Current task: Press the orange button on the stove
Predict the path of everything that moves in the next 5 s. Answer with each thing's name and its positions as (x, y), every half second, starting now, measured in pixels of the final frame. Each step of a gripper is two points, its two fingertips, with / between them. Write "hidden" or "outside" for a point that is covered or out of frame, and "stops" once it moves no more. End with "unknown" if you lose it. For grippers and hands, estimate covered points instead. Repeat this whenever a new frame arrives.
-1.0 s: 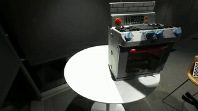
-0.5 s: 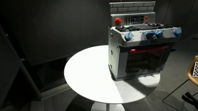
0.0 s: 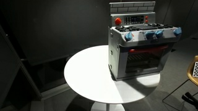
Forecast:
black robot gripper: outside outside (177, 13)/(187, 6) (166, 15)/(176, 8) (165, 15)/(175, 8) (159, 14)/(169, 8) (153, 15)/(163, 10) (149, 16)/(160, 11) (147, 18)/(157, 13) (147, 18)/(157, 13) (148, 16)/(158, 11)

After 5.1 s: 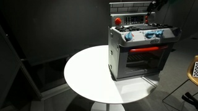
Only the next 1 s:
black robot gripper: (148, 15)/(158, 10) (154, 13)/(165, 8) (161, 14)/(174, 9)

